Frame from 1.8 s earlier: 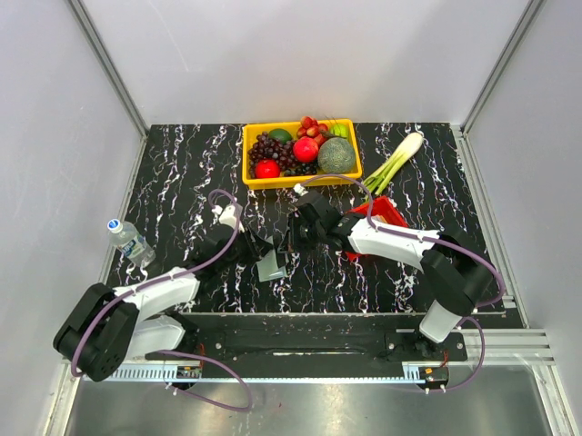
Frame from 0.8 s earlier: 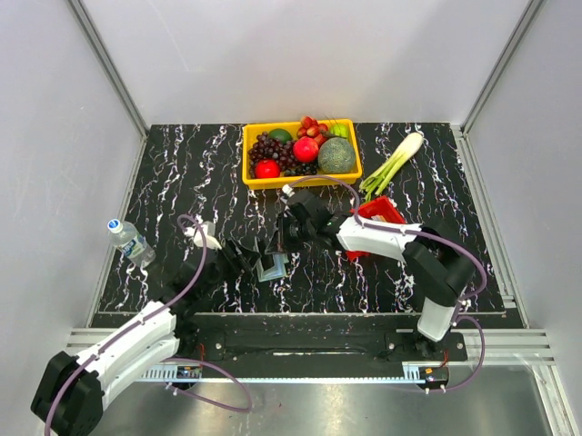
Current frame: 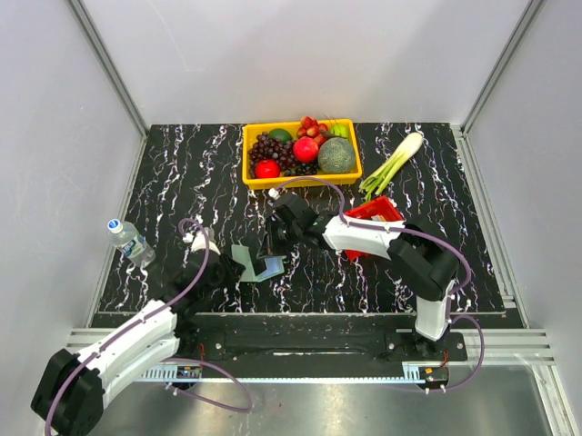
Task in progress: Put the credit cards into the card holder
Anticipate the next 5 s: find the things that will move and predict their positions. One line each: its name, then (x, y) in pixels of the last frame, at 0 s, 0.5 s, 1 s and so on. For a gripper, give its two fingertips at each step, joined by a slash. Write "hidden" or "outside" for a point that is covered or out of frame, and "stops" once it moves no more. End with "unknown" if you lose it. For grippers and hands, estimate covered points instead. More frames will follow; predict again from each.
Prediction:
light green card holder: (257, 263) (254, 263) (259, 262) (260, 262) (261, 262) (264, 260) (267, 257) stops
black credit card: (258, 264) (265, 253) (280, 252) (281, 252) (283, 252) (275, 253) (276, 252) (276, 244) (280, 244) (285, 245) (287, 245)
robot's left gripper: (241, 267)/(242, 266) (242, 265)/(242, 265) (242, 266)/(242, 266) (243, 266)/(243, 266) (244, 267)/(244, 267) (247, 264)/(247, 264) (250, 259)/(250, 259) (251, 258)/(251, 258) (250, 265)/(250, 265) stops
robot's right gripper: (259, 256)/(259, 256) (266, 243)/(266, 243) (280, 241)/(280, 241) (287, 241)/(287, 241) (283, 243)/(283, 243) (276, 245)/(276, 245) (277, 243)/(277, 243) (278, 234)/(278, 234) (280, 235)/(280, 235) (286, 236)/(286, 236) (294, 233)/(294, 233)

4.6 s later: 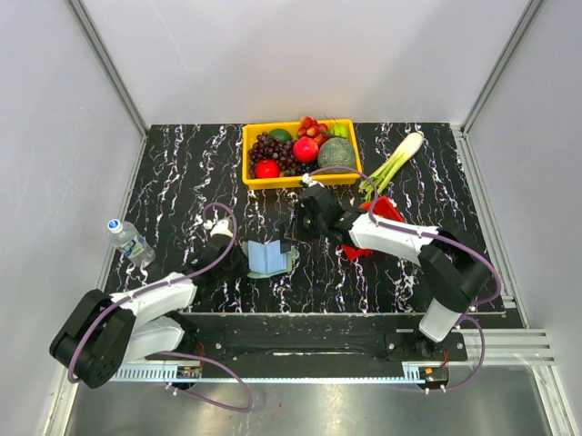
black credit card: (286, 244) (288, 245) (291, 246) (290, 247) (278, 252) (271, 257) (273, 258) (274, 257) (286, 255) (289, 258) (285, 260)
robot's right gripper: (287, 235)/(287, 235) (295, 233)/(295, 233) (294, 234)/(294, 234) (292, 240)/(292, 240) (279, 244)/(279, 244) (271, 250)/(271, 250) (274, 252)/(274, 252) (274, 251)/(274, 251) (293, 245)/(293, 245) (291, 253)/(291, 253) (287, 258)/(287, 258)

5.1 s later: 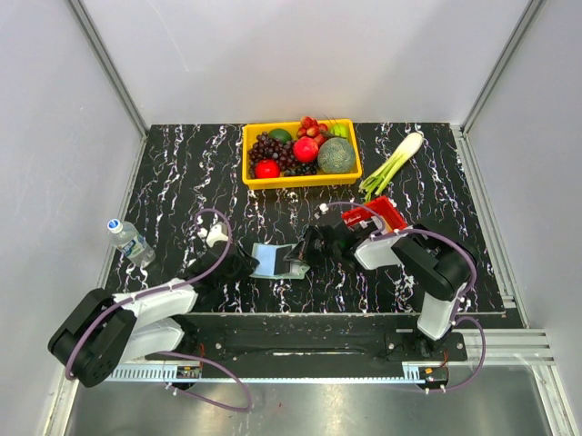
black credit card: (284, 260) (282, 259) (277, 258) (273, 258) (274, 259) (271, 260) (267, 261) stops
robot's right gripper: (285, 259)/(285, 259) (282, 257)/(282, 257) (276, 256)/(276, 256) (276, 256)/(278, 256) (283, 255)/(285, 256) (279, 258)/(279, 258) (275, 258)/(275, 258) (271, 260)/(271, 260) (276, 255)/(280, 255) (286, 254)/(290, 254) (283, 259)/(285, 259)

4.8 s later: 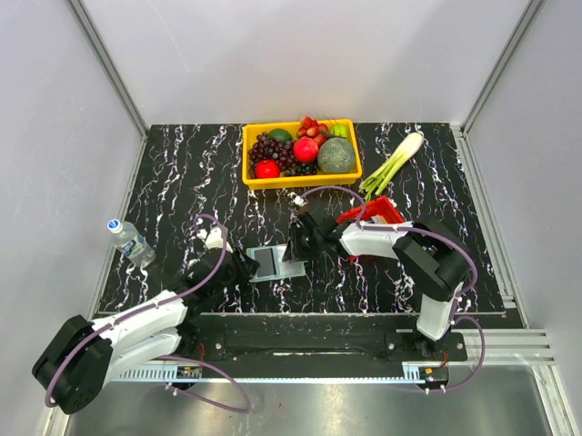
robot's left gripper: (251, 265)/(257, 263) (255, 266)/(261, 264) (255, 266)/(261, 264) (259, 264)/(266, 262) (252, 264)/(262, 261) (258, 259)/(268, 256) stops
robot's right gripper: (285, 259)/(288, 259) (276, 257)/(278, 257) (274, 263)/(277, 263) (275, 263)/(275, 263) (275, 262)/(275, 262) (275, 262)/(277, 262) (289, 257)/(289, 257) (288, 255)/(288, 255) (281, 257)/(281, 257) stops

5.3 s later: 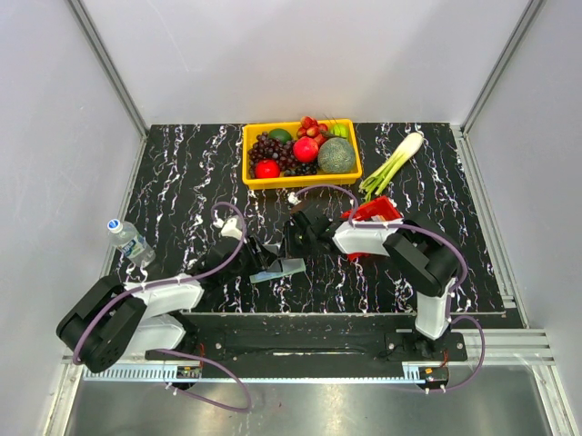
black credit card: (272, 260) (282, 255) (284, 256) stops
robot's left gripper: (266, 258)/(276, 255) (275, 249)/(284, 247) (284, 252)/(290, 250) (284, 248)/(292, 247) (285, 249)/(294, 248) (287, 240)/(299, 239) (322, 227)/(336, 227) (333, 242)/(346, 239) (339, 241)/(352, 238) stops
robot's right gripper: (279, 257)/(282, 257) (295, 243)/(300, 243) (318, 227)/(323, 227) (356, 225)/(364, 225) (355, 230)/(364, 230) (352, 232)/(358, 232) (365, 216)/(373, 217) (364, 229)/(373, 230) (371, 225)/(388, 226) (368, 233)/(382, 234) (372, 233)/(372, 233)

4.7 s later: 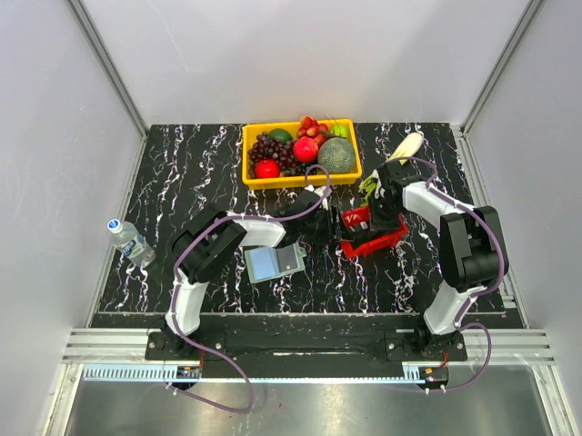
black credit card: (365, 232) (361, 231) (358, 230) (356, 224) (346, 217) (324, 212) (316, 223) (315, 223) (312, 220) (308, 211) (300, 211)
robot's left gripper: (340, 241)/(352, 238) (340, 240)/(352, 238) (340, 240)/(351, 238) (330, 235)/(345, 234) (304, 196)/(316, 198) (308, 194)/(310, 202) (316, 210)/(314, 215) (315, 219)/(315, 219) (315, 220)/(315, 220) (303, 206)/(303, 206) (293, 206)/(293, 206)
robot's right gripper: (370, 235)/(376, 236) (367, 228)/(367, 228) (360, 229)/(360, 229) (363, 219)/(363, 219) (353, 207)/(353, 207) (331, 209)/(331, 209) (326, 217)/(326, 217) (325, 219)/(325, 219) (328, 212)/(338, 208) (313, 225)/(324, 225) (306, 214)/(313, 213)

